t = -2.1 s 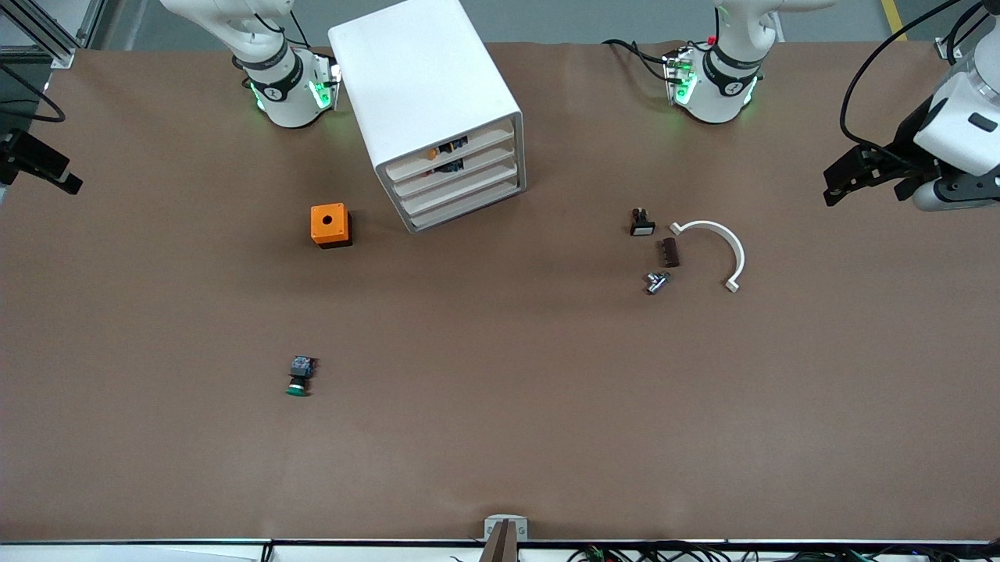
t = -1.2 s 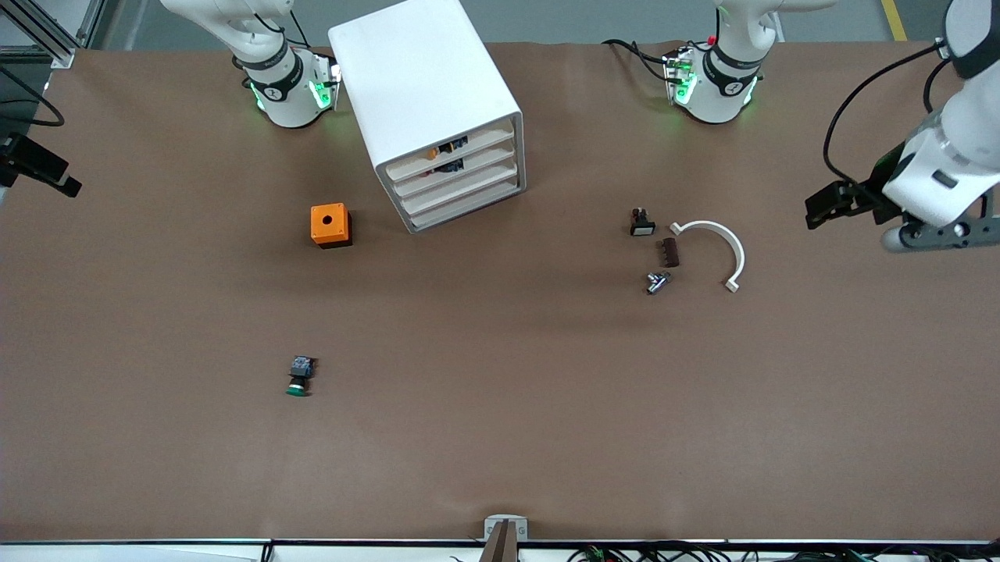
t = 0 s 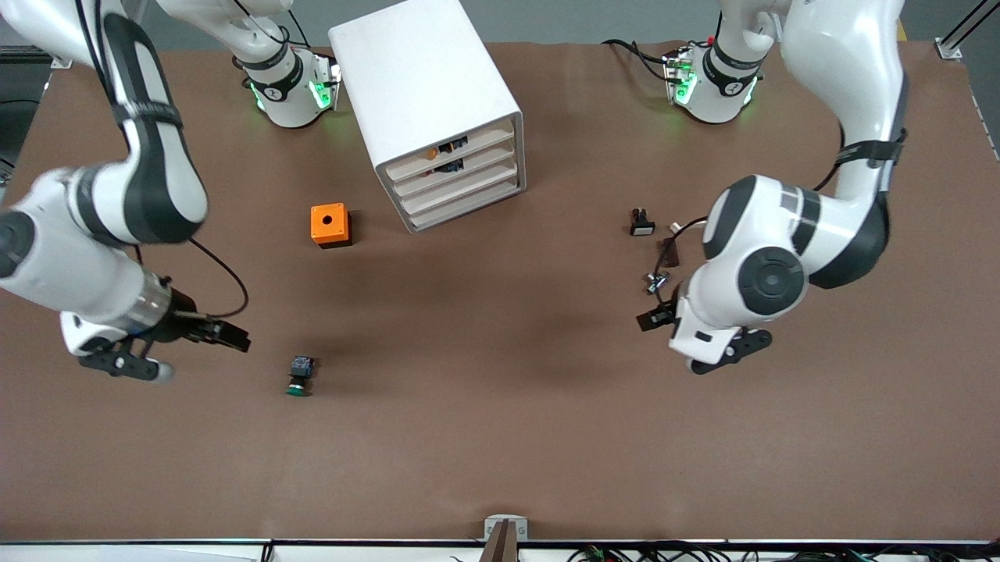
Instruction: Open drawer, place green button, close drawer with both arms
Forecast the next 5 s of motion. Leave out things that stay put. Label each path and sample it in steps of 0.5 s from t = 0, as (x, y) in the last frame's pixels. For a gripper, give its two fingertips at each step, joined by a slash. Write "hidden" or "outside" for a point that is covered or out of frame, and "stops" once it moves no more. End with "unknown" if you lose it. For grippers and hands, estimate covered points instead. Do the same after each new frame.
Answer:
green push button: (300, 375) (300, 375) (300, 375) (300, 375) (300, 374) (295, 367) (301, 349) (319, 321) (373, 290) (422, 271) (453, 258)
white drawer: (444, 156) (444, 156) (444, 156) (444, 156) (444, 156) (444, 156) (450, 170) (461, 192) (467, 208) stops
robot's left gripper: (645, 318)/(689, 298) (580, 302)/(613, 271) (543, 283)/(561, 244) (506, 259)/(514, 219) (483, 236)/(480, 207) (463, 205)/(459, 187) (458, 191)/(457, 187) (476, 226)/(475, 222) (491, 254)/(491, 244) (516, 292)/(514, 257) (557, 324)/(556, 285)
robot's right gripper: (202, 340)/(247, 349) (255, 365)/(294, 374) (280, 367)/(317, 373) (292, 369)/(314, 373) (292, 368)/(308, 371) (288, 358)/(305, 363) (290, 339)/(306, 349) (321, 306)/(335, 321) (383, 273)/(394, 291) (421, 257)/(431, 275) (466, 242)/(473, 259)

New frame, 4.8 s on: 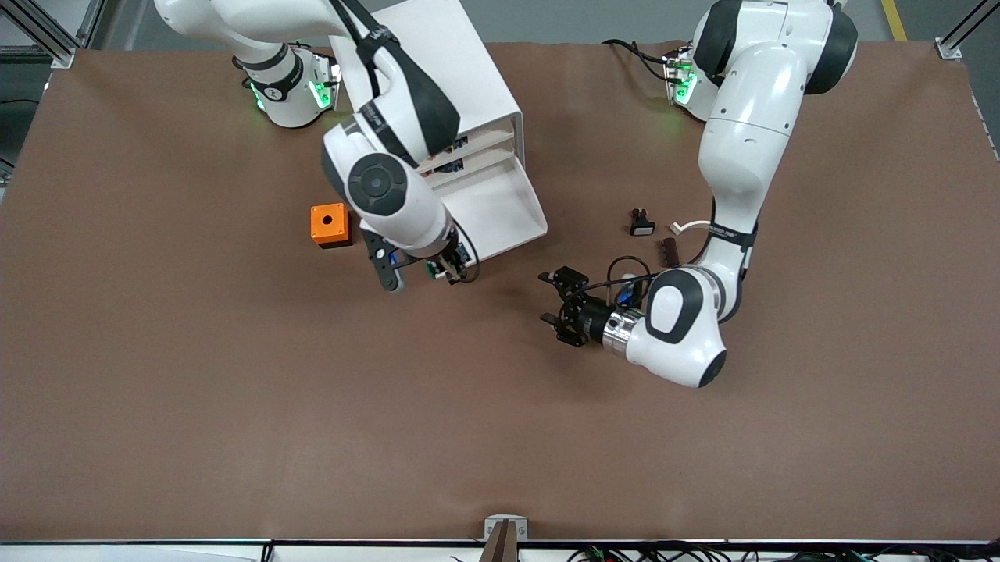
green push button: (445, 262) (463, 253) (466, 251) (469, 250) (469, 250) (469, 250) (465, 246) (462, 242) (454, 222) (445, 198) (442, 190)
white drawer: (469, 212) (469, 212) (469, 212) (469, 212) (469, 212) (469, 212) (466, 208) (464, 203) (456, 184) (447, 162) (444, 156)
robot's left gripper: (541, 315)/(539, 277) (575, 325)/(575, 285) (596, 325)/(604, 284) (597, 324)/(614, 285) (566, 332)/(593, 299) (531, 315)/(568, 294) (489, 293)/(527, 278) (472, 269)/(510, 255) (452, 241)/(489, 227) (440, 216)/(475, 201) (436, 210)/(471, 195)
robot's right gripper: (452, 248)/(460, 266) (469, 241)/(474, 258) (471, 232)/(477, 260) (448, 239)/(459, 279) (339, 279)/(361, 318) (234, 283)/(265, 315) (141, 264)/(180, 285) (53, 218)/(102, 232) (25, 201)/(80, 212) (14, 197)/(70, 208) outside/(51, 229)

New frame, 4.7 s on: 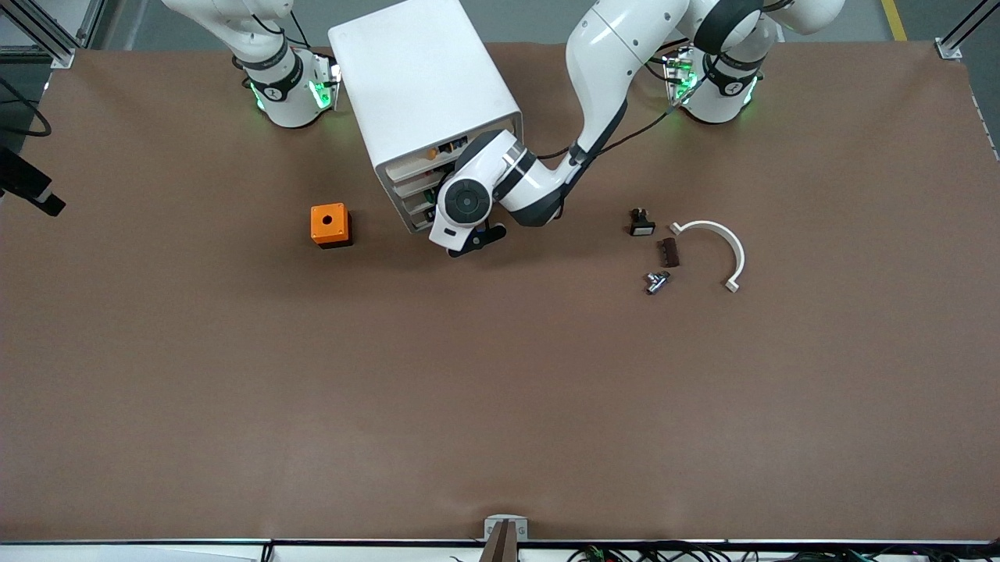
robot's left gripper: (436, 210)/(472, 194) (443, 225)/(478, 209) (515, 310)/(550, 287) (574, 340)/(610, 309) (608, 339)/(649, 310) (682, 307)/(734, 283) (790, 254)/(851, 235) (827, 220)/(891, 208) (811, 201)/(874, 191) (806, 195)/(868, 185) (802, 195)/(865, 189)
robot's right gripper: (2, 199)/(59, 211) outside/(55, 246) outside/(59, 249) outside/(50, 241) stops

